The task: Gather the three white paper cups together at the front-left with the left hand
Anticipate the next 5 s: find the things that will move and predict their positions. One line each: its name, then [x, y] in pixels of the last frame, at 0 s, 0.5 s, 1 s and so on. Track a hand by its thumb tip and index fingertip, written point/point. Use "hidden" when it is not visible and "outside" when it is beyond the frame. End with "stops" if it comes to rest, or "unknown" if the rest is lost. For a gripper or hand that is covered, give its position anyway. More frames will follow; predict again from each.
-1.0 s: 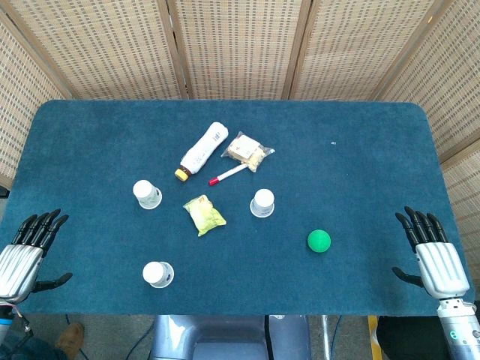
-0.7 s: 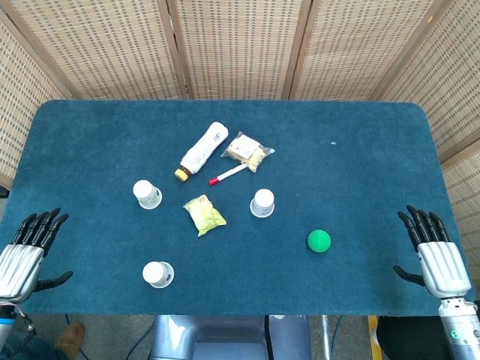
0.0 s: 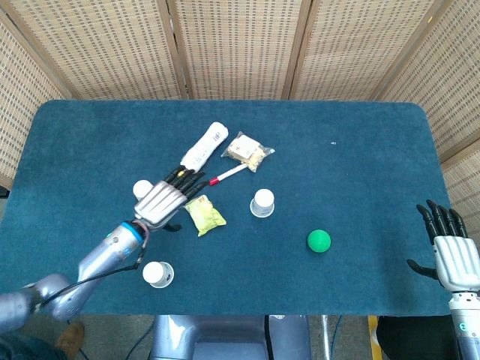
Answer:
white paper cup: [263, 203] [263, 203] [257, 210] [244, 220] [207, 250] [193, 272] [190, 275] stops
left robot hand: [181, 227]/[209, 182] [241, 219]/[277, 181] [246, 214]/[267, 187] [230, 224]/[254, 196] [188, 252]/[218, 224] [177, 269]/[209, 246] [174, 277]/[209, 250] [172, 253]/[210, 211] [137, 208]/[161, 160] [139, 209]/[156, 175] [139, 203]/[149, 181]
right robot hand: [407, 261]/[417, 205] [416, 256]/[430, 202] [426, 256]/[443, 202] [418, 258]/[432, 204] [407, 261]/[415, 207] [406, 261]/[413, 207] [407, 261]/[414, 207] [404, 262]/[411, 208] stops

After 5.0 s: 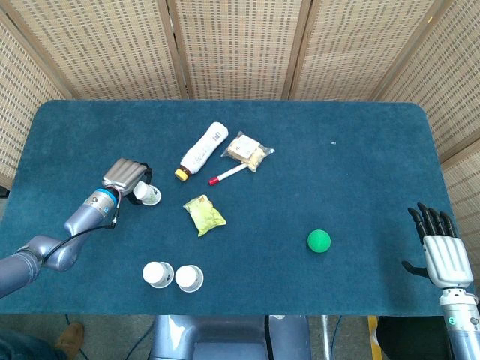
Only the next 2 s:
white paper cup: [147, 193] [157, 228] [159, 266] [161, 272] [166, 270]
left robot hand: [139, 203]/[149, 181] [145, 238]/[162, 216] [147, 277]/[168, 255] [150, 281]/[172, 260] [155, 281]/[199, 238]

